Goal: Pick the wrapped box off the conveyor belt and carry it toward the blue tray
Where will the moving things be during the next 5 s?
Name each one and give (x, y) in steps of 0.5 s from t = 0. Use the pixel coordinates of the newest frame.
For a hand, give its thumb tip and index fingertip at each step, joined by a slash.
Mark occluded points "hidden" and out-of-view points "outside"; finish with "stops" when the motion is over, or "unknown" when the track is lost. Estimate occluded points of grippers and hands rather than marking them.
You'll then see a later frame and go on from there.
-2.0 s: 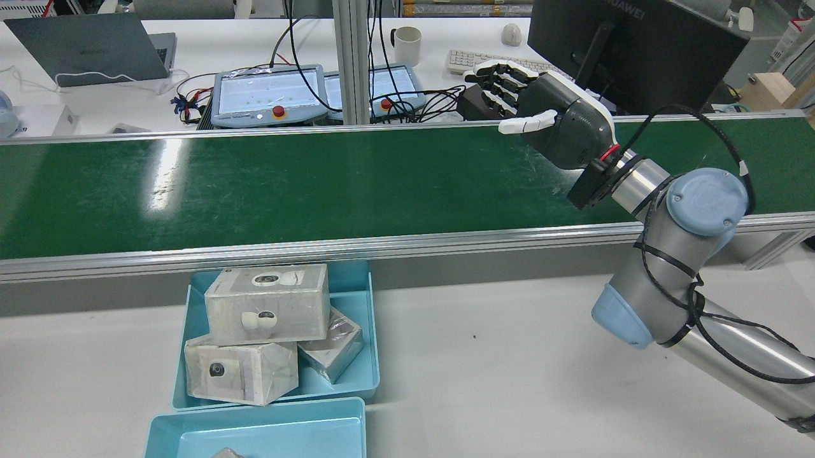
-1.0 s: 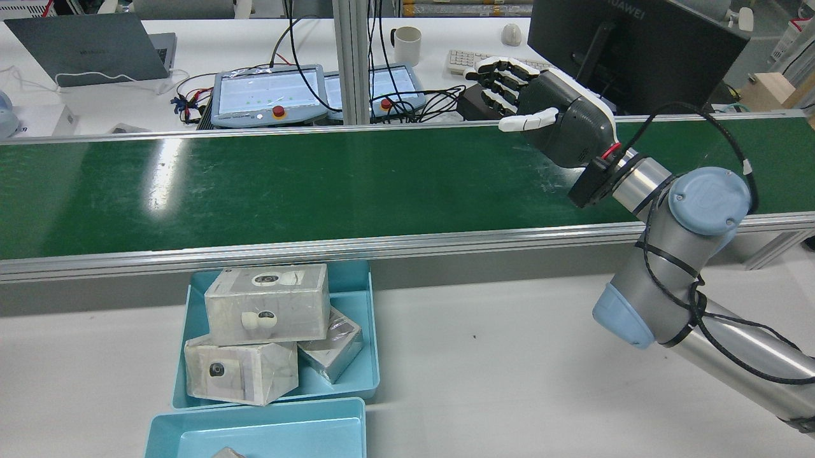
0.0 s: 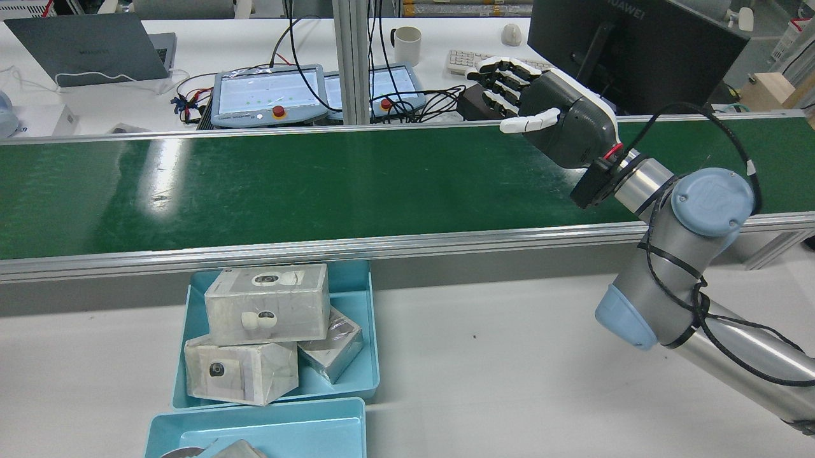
white wrapped box: hidden hidden hidden hidden hidden (3, 184) (5, 176) (8, 172) (17, 167) (37, 164) (53, 163)
blue plastic tray: (279, 333) (279, 333) (279, 333) (279, 333) (279, 333) (279, 333) (279, 333) (279, 333) (279, 333) (199, 351) (49, 378)
white wrapped box: (267, 304) (267, 304) (267, 304) (267, 304) (267, 304) (267, 304) (270, 302) (274, 300) (277, 300) (202, 321) hidden
white wrapped box: (242, 365) (242, 365) (242, 365) (242, 365) (242, 365) (242, 365) (247, 361) (252, 360) (258, 358) (191, 369) hidden
white wrapped box: (320, 337) (320, 337) (320, 337) (320, 337) (320, 337) (320, 337) (322, 335) (325, 333) (327, 331) (251, 331) (59, 372)
white wrapped box: (236, 454) (255, 455) (267, 455) (274, 454) (326, 443) (131, 376) (162, 348) (162, 338) (128, 384) hidden hidden
black and white robot hand: (500, 126)/(467, 75) (507, 131)/(472, 79) (504, 129)/(471, 79) (498, 126)/(469, 76) (500, 131)/(480, 80) (515, 126)/(492, 78) (514, 126)/(493, 79) (514, 125)/(493, 79) (513, 122)/(493, 77) stops

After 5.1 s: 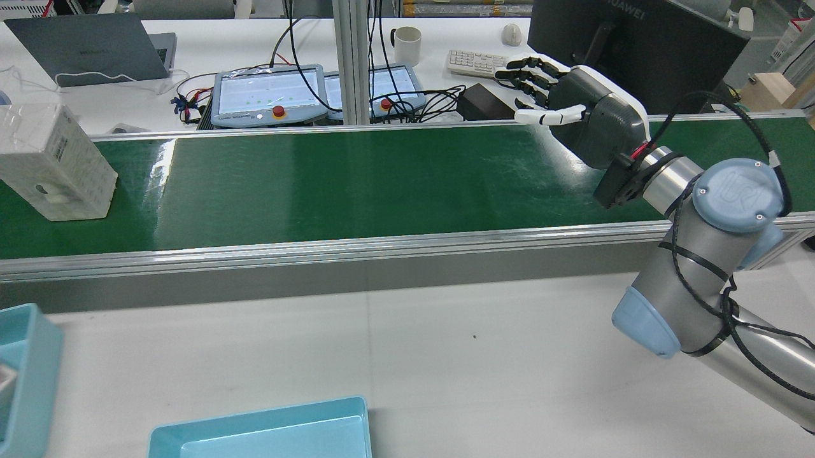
white wrapped box: (56, 163) (71, 162) (91, 160) (109, 159) (131, 158) (152, 157) (175, 156) (196, 155) (223, 154) (247, 153) (264, 152)
blue plastic tray: (6, 385) hidden hidden hidden hidden hidden (4, 394) (109, 371) (241, 344) (261, 343) (261, 343)
black and white robot hand: (514, 116)/(495, 74) (518, 115)/(498, 70) (522, 109)/(503, 66) (522, 109)/(503, 66) (524, 109)/(506, 67) (526, 109)/(508, 66) (528, 107)/(510, 63) (527, 108)/(509, 64) (517, 113)/(500, 69) (499, 120)/(482, 77) (489, 124)/(469, 78)

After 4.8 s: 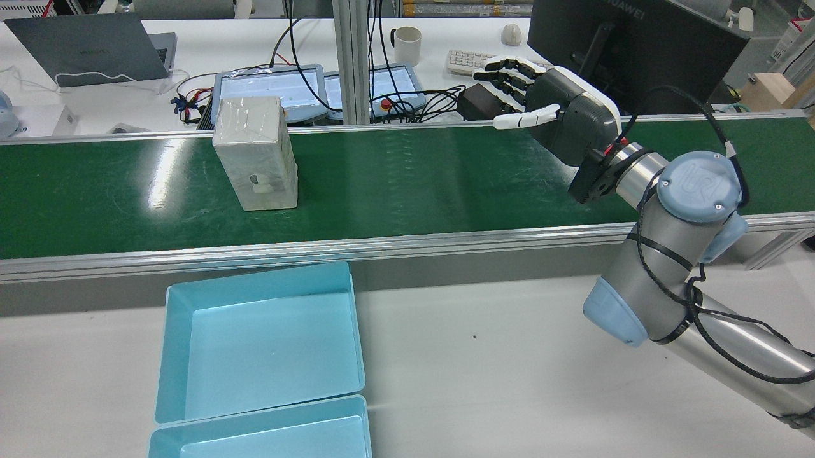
white wrapped box: (256, 153) (279, 152) (303, 151) (322, 150) (334, 149) (349, 149) (370, 148) (390, 148) (413, 144) (417, 149) (382, 191)
black and white robot hand: (493, 122)/(474, 75) (481, 128)/(460, 85) (467, 136)/(447, 92) (454, 143)/(437, 96) (446, 149)/(431, 100) (442, 152)/(426, 104) (440, 152)/(424, 105) (438, 153)/(422, 107) (424, 146)/(415, 99) (418, 162)/(409, 100) (382, 210)/(372, 138)

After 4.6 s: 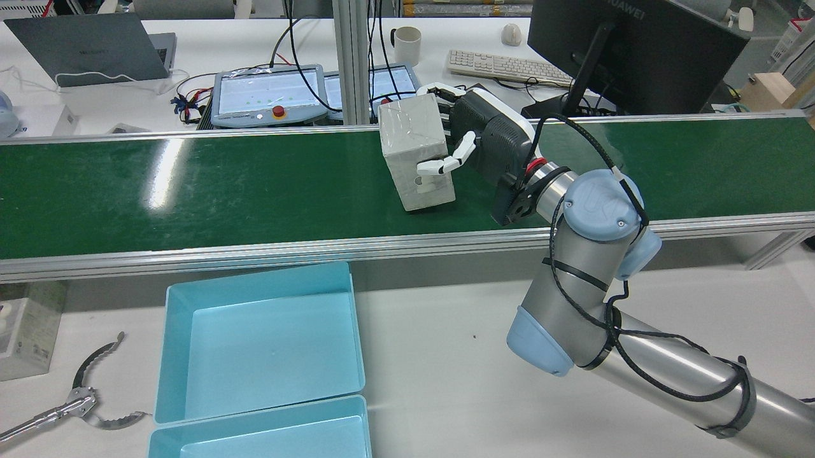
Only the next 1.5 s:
white wrapped box: (416, 151) (370, 205) (323, 258) (276, 311)
black and white robot hand: (418, 168)/(407, 102) (370, 224)/(360, 150) (321, 281)/(312, 199) (273, 337)/(264, 247)

